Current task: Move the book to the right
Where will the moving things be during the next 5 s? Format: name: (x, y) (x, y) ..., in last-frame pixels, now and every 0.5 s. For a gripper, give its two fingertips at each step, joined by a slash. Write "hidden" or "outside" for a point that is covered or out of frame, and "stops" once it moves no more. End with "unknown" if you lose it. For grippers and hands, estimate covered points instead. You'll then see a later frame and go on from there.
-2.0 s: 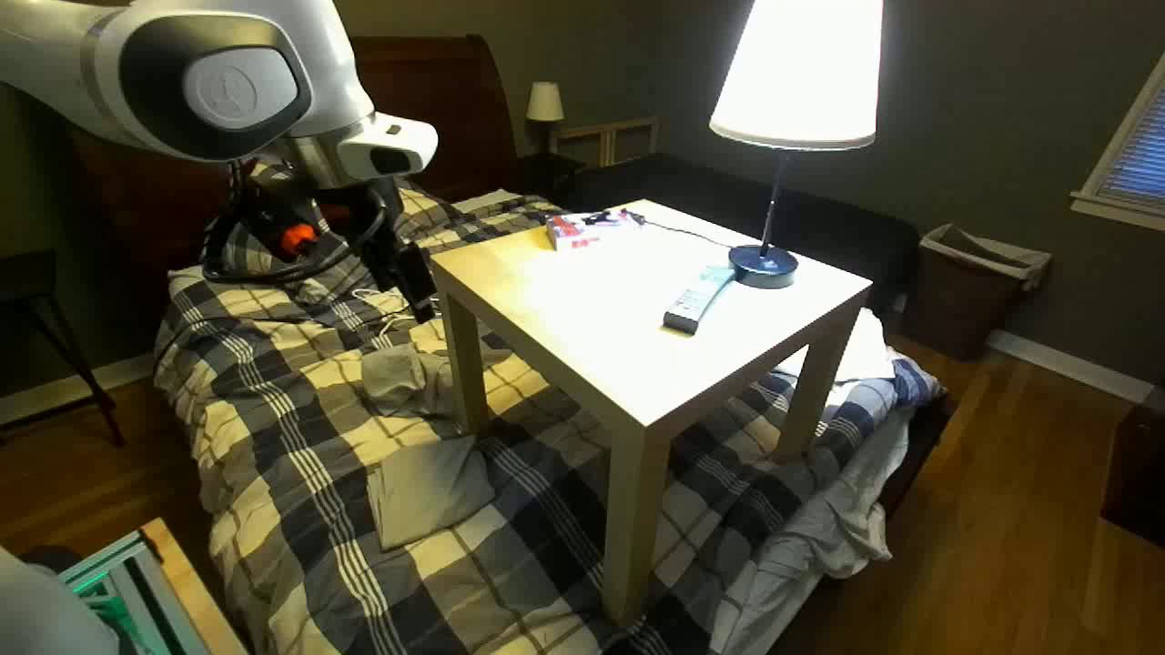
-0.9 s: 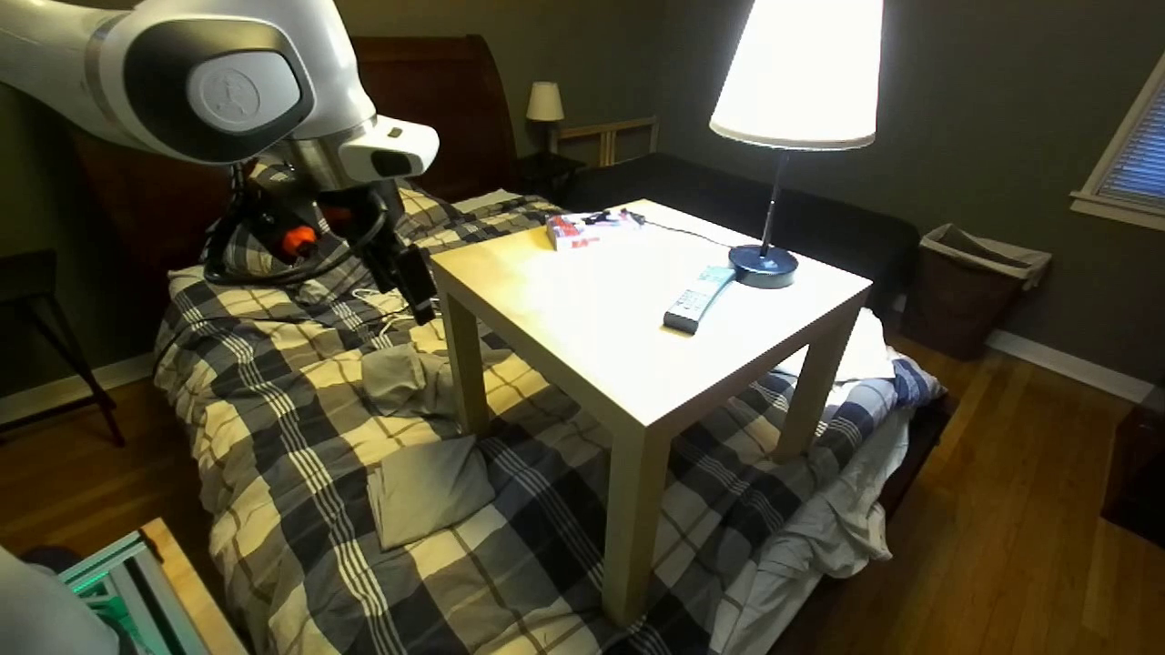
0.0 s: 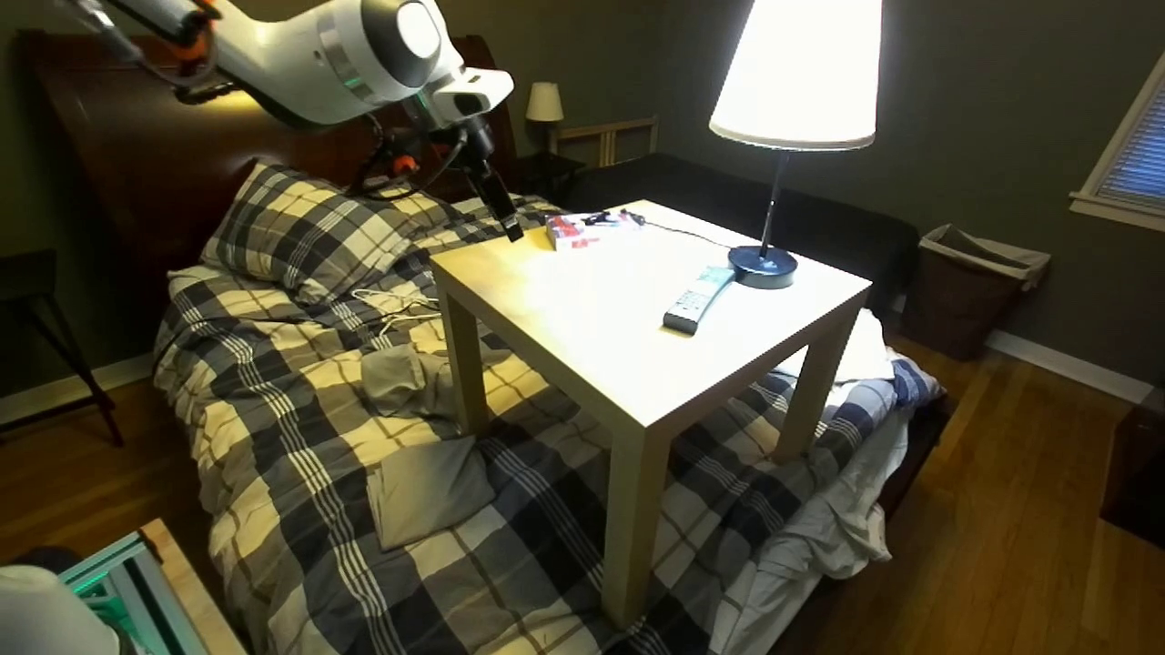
paperback book: (593, 229) (593, 229) (593, 229) (593, 229) (593, 229) (581, 229) (560, 229) (539, 229) stops
gripper: (519, 237)/(503, 218) (540, 231)/(533, 213) (563, 231)/(561, 212) (590, 226)/(588, 206) (598, 230)/(594, 209) (593, 230)/(587, 212) (562, 231)/(555, 217) (537, 232)/(529, 218) (534, 232)/(527, 218) (534, 226)/(527, 211) (508, 200)/(500, 189)

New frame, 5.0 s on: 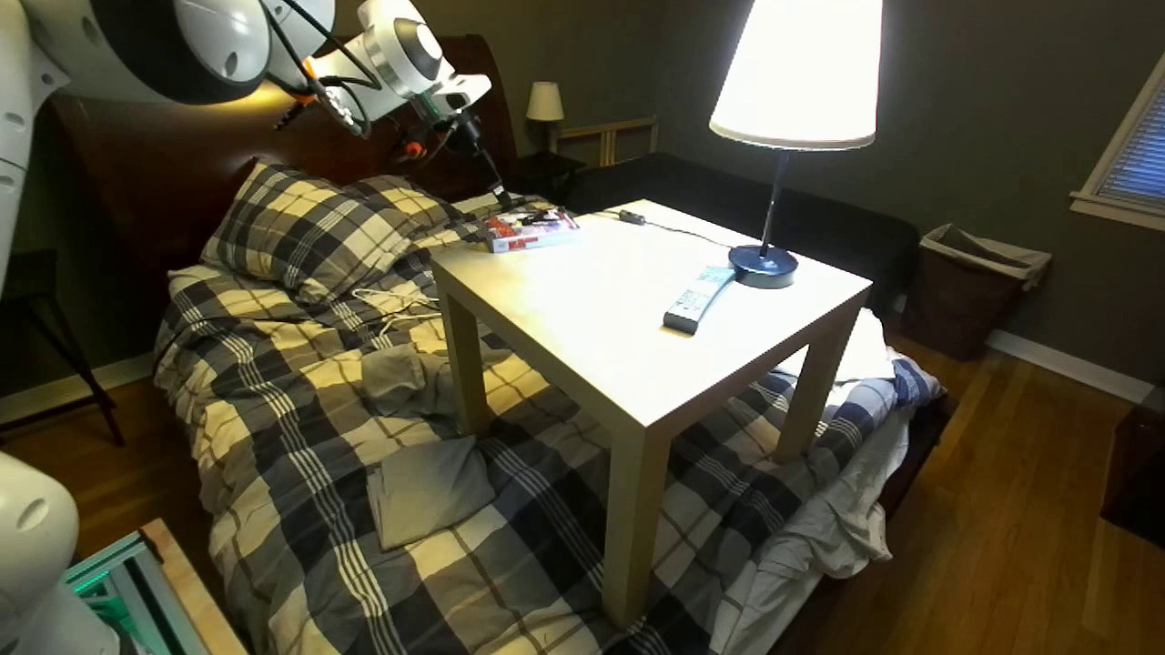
gripper: (508, 200)/(500, 189) (470, 184)/(460, 185) (473, 181)/(461, 196) (473, 181)/(461, 196) (468, 173)/(461, 195) (466, 176)/(465, 204) (465, 184)/(469, 216) (473, 192)/(480, 227) (484, 199)/(490, 227) (490, 211)/(493, 222) (495, 194)/(496, 205)

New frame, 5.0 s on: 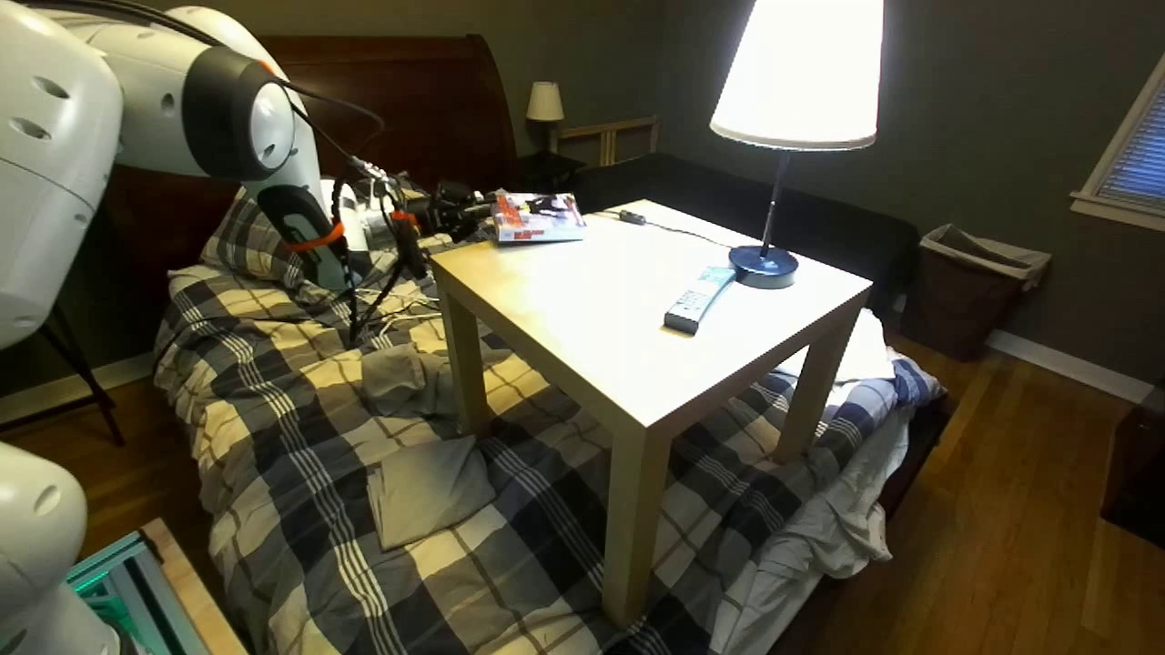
paperback book: (539, 217) (553, 195) (568, 195) (573, 199) (579, 203) (591, 212) (603, 220) (604, 218) (614, 215) (623, 227) (623, 237)
gripper: (495, 194)/(496, 205) (516, 159)/(516, 169) (536, 152)/(535, 157) (547, 160)/(544, 160) (563, 164)/(559, 158) (591, 182)/(588, 174) (601, 206)/(599, 196) (601, 204)/(599, 194) (615, 189)/(615, 176) (630, 222)/(633, 208) (634, 238)/(639, 224)

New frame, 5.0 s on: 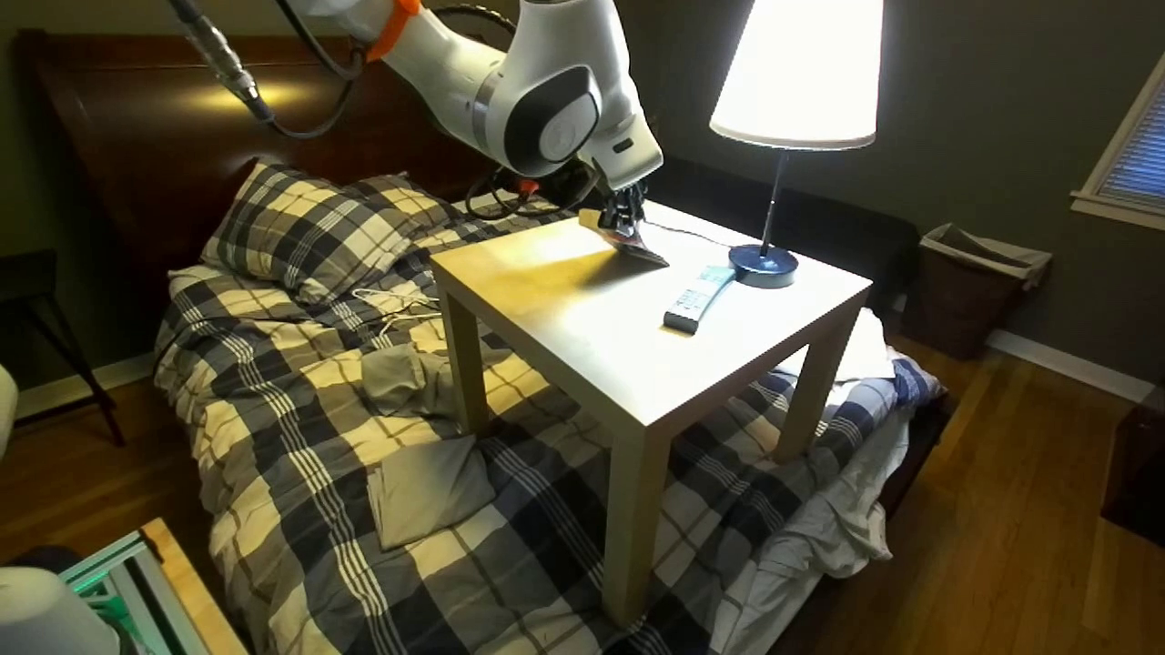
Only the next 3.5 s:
paperback book: (623, 237) (623, 253) (623, 269) (613, 281) (602, 291) stops
gripper: (634, 238)/(639, 224) (661, 267)/(666, 253) (651, 287)/(654, 272) (630, 308)/(632, 281) (626, 312)/(629, 266) (628, 245)/(609, 212) (612, 187)/(574, 172) (615, 169)/(568, 162)

